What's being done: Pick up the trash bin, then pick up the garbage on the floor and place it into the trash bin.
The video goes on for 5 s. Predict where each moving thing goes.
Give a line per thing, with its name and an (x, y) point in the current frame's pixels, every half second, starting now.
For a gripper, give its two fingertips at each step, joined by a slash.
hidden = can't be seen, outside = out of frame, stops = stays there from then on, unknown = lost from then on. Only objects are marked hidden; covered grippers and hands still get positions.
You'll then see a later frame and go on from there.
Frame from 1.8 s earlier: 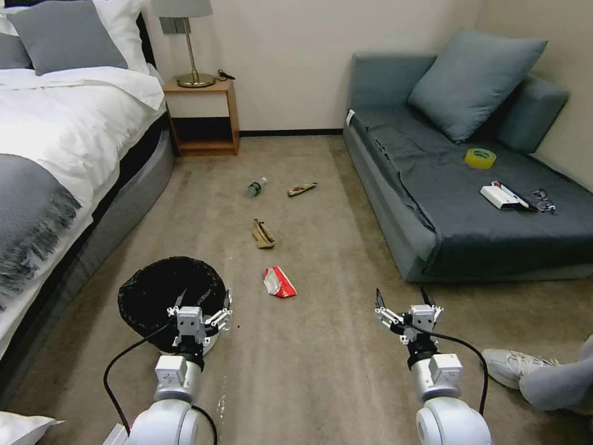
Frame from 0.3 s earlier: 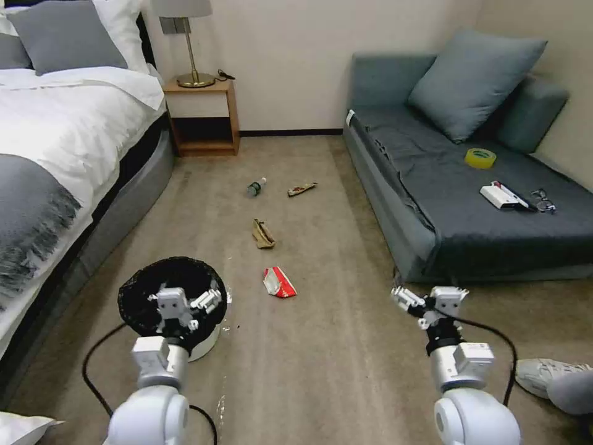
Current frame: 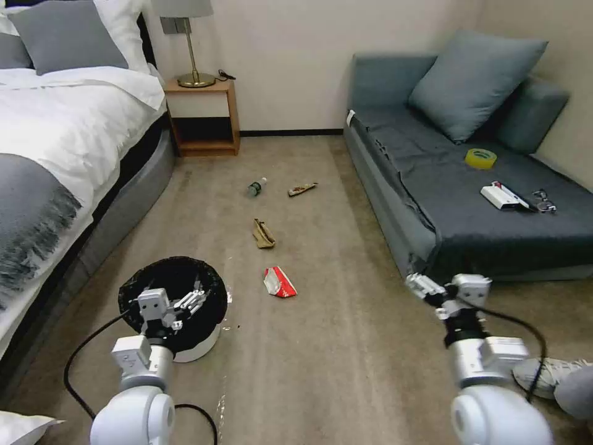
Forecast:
white trash bin with black liner: (172, 308) (172, 308) (172, 308) (172, 308) (171, 306) (167, 300) (162, 297) (152, 301) (154, 305) (152, 304) (150, 301)
red and white wrapper: (279, 283) (279, 283) (279, 283) (279, 283) (279, 283) (279, 283) (279, 283) (279, 284) (279, 297) (277, 333) (275, 366)
crumpled brown paper bag: (262, 235) (262, 235) (262, 235) (262, 235) (262, 235) (262, 235) (262, 235) (262, 235) (262, 244) (259, 270) (256, 292)
yellow snack wrapper: (301, 189) (301, 189) (301, 189) (301, 189) (301, 189) (301, 189) (301, 189) (301, 190) (302, 195) (303, 211) (303, 225)
plastic bottle with green label: (256, 187) (256, 187) (256, 187) (256, 187) (256, 187) (256, 187) (256, 187) (256, 188) (255, 194) (252, 210) (249, 224)
robot's left gripper: (149, 287)/(194, 280) (77, 310)/(123, 288) (96, 307)/(135, 287) (111, 317)/(144, 298) (125, 316)/(139, 307) (131, 315)/(132, 314) (107, 292)/(109, 291) (101, 302)/(102, 302) stops
robot's right gripper: (479, 252)/(424, 248) (474, 248)/(420, 245) (473, 246)/(420, 244) (476, 246)/(423, 243) (478, 244)/(425, 241) (478, 242)/(425, 239) (490, 227)/(437, 222) (489, 223)/(436, 220) (490, 224)/(436, 223) (489, 224)/(435, 224) (471, 221)/(419, 222)

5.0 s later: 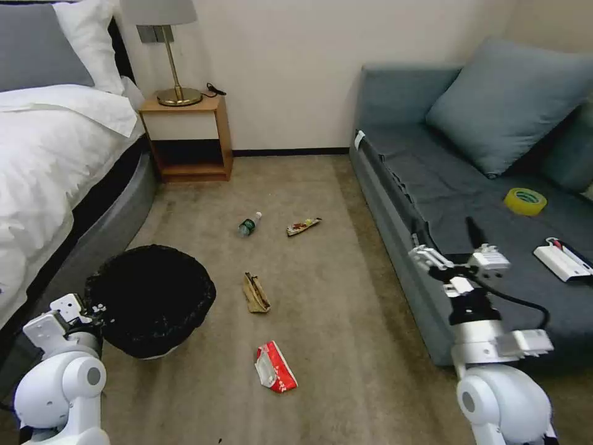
white trash bin with black liner: (150, 301) (151, 297) (152, 293) (145, 293) (144, 289) (145, 287) (144, 287) (145, 290) (154, 301) (162, 305) (171, 308)
red and white wrapper: (275, 366) (275, 366) (275, 366) (275, 366) (275, 366) (275, 366) (275, 366) (271, 360) (286, 294) (243, 296) (185, 314)
robot's left gripper: (97, 306)/(99, 305) (90, 293)/(92, 292) (97, 297)/(99, 296) (89, 297)/(91, 296) (87, 295)/(88, 294) (89, 293)/(90, 292) (88, 293)/(90, 292) (89, 295)/(90, 294) (99, 303)/(101, 302) (118, 312)/(120, 311) (123, 312)/(124, 311)
robot's right gripper: (471, 221)/(419, 222) (353, 280)/(316, 288) (321, 324)/(290, 338) (293, 357)/(265, 378) (275, 356)/(249, 379) (283, 350)/(259, 371) (279, 357)/(269, 366) (271, 363)/(271, 363) (298, 307)/(298, 307) (202, 262)/(202, 262) (170, 306)/(166, 309)

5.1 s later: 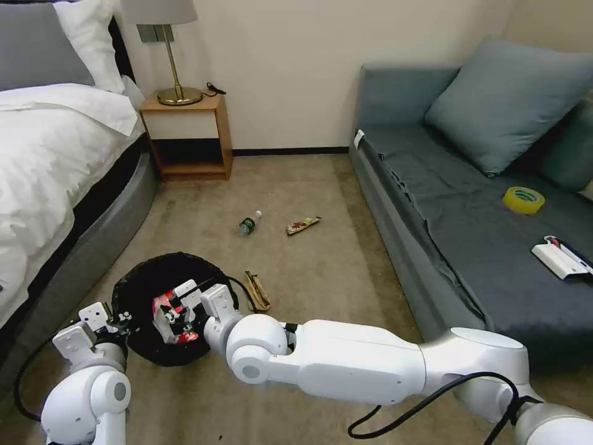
white trash bin with black liner: (172, 309) (170, 306) (162, 305) (159, 303) (158, 303) stops
red and white wrapper: (173, 318) (177, 325) (172, 329) (169, 327) stops
crumpled brown paper bag: (256, 292) (256, 292) (256, 292) (255, 294) (254, 306) (251, 331) (247, 361) (246, 371) stops
yellow snack wrapper: (303, 225) hidden (303, 225) (303, 227) (303, 234) (303, 249) (304, 265) stops
plastic bottle with green label: (249, 224) (249, 224) (249, 224) (249, 226) (248, 232) (244, 247) (241, 264) stops
robot's left gripper: (123, 311)/(124, 311) (122, 310)/(123, 309) (108, 309)/(109, 308) (103, 307)/(105, 306) (101, 308)/(103, 307) (101, 308)/(103, 308) (102, 308)/(103, 307) (97, 311)/(98, 310) (97, 311)/(98, 310) (101, 312)/(102, 311) (102, 313)/(103, 312)
robot's right gripper: (174, 303)/(166, 308) (222, 233)/(192, 247) (397, 191)/(348, 201) (400, 262)/(351, 264) (397, 256)/(348, 260) (392, 255)/(344, 261) (388, 253)/(341, 261) (345, 247)/(304, 257) (286, 287)/(254, 304) (255, 342)/(228, 367) (262, 352)/(239, 378)

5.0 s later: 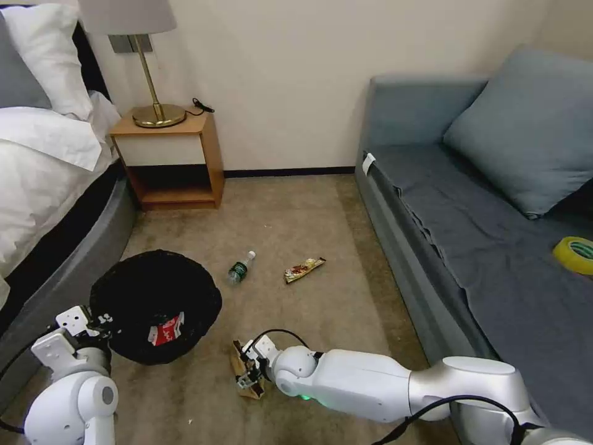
white trash bin with black liner: (156, 307) (156, 308) (155, 308) (156, 306) (163, 307) (176, 310) (181, 309) (180, 308) (174, 306) (168, 305) (167, 304)
red and white wrapper: (166, 330) (166, 330) (165, 331) (166, 329) (172, 330) (182, 333) (189, 332) (190, 332) (183, 331) (177, 329) (177, 328)
crumpled brown paper bag: (246, 371) (246, 371) (243, 373) (241, 359) (274, 296) (212, 259) (169, 304) (183, 306) (181, 303) (175, 300) (175, 300)
yellow snack wrapper: (304, 270) (304, 270) (304, 270) (304, 270) (304, 270) (304, 270) (304, 270) (304, 270) (304, 270) (304, 271) (305, 283)
plastic bottle with green label: (240, 269) (240, 269) (240, 269) (240, 269) (240, 269) hidden (240, 269) hidden (240, 269) (240, 271) (238, 283)
robot's left gripper: (102, 313)/(103, 312) (102, 314)/(103, 313) (101, 314)/(103, 313) (103, 312)/(105, 312) (108, 311)/(110, 311) (126, 313)/(127, 312) (132, 311)/(133, 311) (132, 311)/(133, 310) (120, 309)/(122, 308) (113, 308)/(115, 307) (113, 308)/(114, 307)
robot's right gripper: (262, 352)/(239, 378) (259, 365)/(242, 384) (250, 372)/(246, 377) (247, 372)/(246, 372) (298, 296)/(297, 296) (212, 262)/(212, 262) (180, 306)/(174, 309) (202, 275)/(176, 290) (382, 188)/(336, 199) (408, 241)/(357, 245) (397, 242)/(348, 248)

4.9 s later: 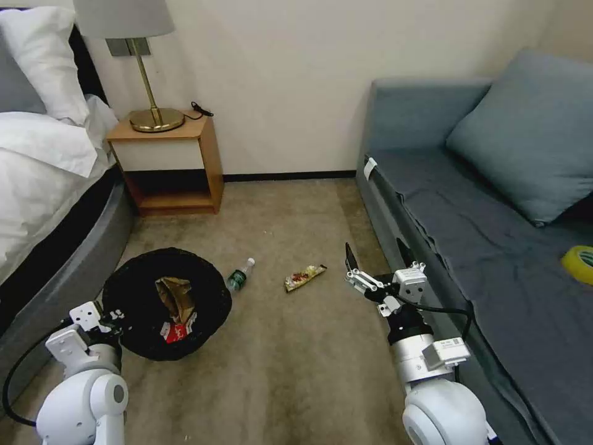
white trash bin with black liner: (167, 304) (168, 305) (169, 304) (172, 304) (175, 303) stops
red and white wrapper: (177, 328) (178, 329) (179, 328) (182, 328) (185, 326) (188, 328) stops
crumpled brown paper bag: (175, 299) (176, 300) (177, 299) (180, 299) (183, 299) (186, 301) stops
yellow snack wrapper: (305, 277) (307, 305) (309, 334) (309, 334) (309, 334) (309, 334) (309, 334) (307, 333) (306, 330) (305, 325) (305, 305)
plastic bottle with green label: (239, 277) (235, 304) (231, 333) stops
robot's left gripper: (113, 308)/(115, 307) (115, 309)/(116, 308) (116, 308)/(118, 308) (118, 306)/(119, 305) (124, 306)/(125, 305) (127, 308)/(129, 308) (131, 307)/(132, 306) (127, 309)/(128, 308) stops
robot's right gripper: (398, 242)/(349, 248) (392, 244)/(344, 250) (389, 242)/(342, 250) (366, 237)/(326, 255) (334, 260)/(322, 292) (329, 285)/(331, 315) (323, 304)/(328, 333) (312, 307)/(317, 336) (310, 309)/(313, 335) (308, 320)/(310, 331) (311, 326)/(311, 326)

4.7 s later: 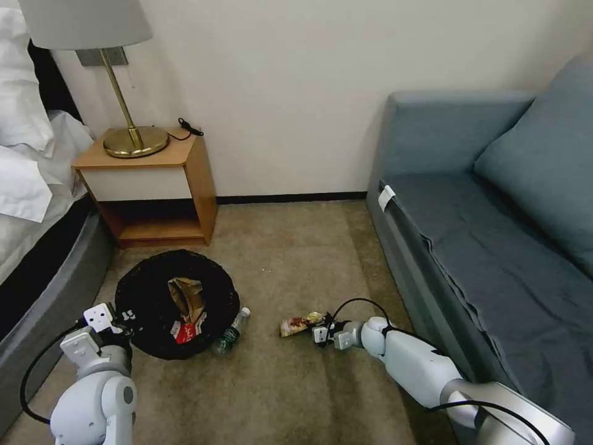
white trash bin with black liner: (177, 304) (180, 306) (184, 308) (186, 307) (189, 306) (190, 305) (182, 303) (171, 299) (167, 298) (165, 299) (162, 297)
red and white wrapper: (188, 328) (191, 330) (193, 332) (195, 332) (197, 331) (198, 331) (190, 329) (180, 327) (177, 327) stops
crumpled brown paper bag: (186, 299) (190, 302) (193, 304) (196, 303) (198, 301) (199, 300) (192, 297) (182, 294) (180, 293) stops
yellow snack wrapper: (304, 324) (306, 292) (308, 260) (271, 272) (224, 294) (185, 318) (179, 316) (169, 313) (166, 312) stops
plastic bottle with green label: (231, 333) (231, 333) (231, 333) (231, 333) (232, 333) (233, 333) (233, 334) (233, 334) (231, 340) (227, 357) (223, 376)
robot's left gripper: (126, 308)/(127, 307) (126, 308)/(127, 307) (132, 310)/(133, 309) (138, 311)/(139, 311) (142, 308)/(143, 307) (141, 306)/(142, 306) (134, 305)/(135, 305) (116, 303)/(117, 302) (113, 303)/(114, 302) (111, 301)/(113, 301) (114, 298)/(115, 297)
robot's right gripper: (310, 323)/(310, 328) (310, 323)/(310, 323) (328, 278)/(328, 278) (255, 253)/(255, 253) (187, 290)/(187, 290) (203, 281)/(191, 295) (298, 199)/(264, 222) (403, 216)/(356, 226) (388, 243)/(341, 249) (385, 241)/(338, 248) (363, 239)/(320, 249)

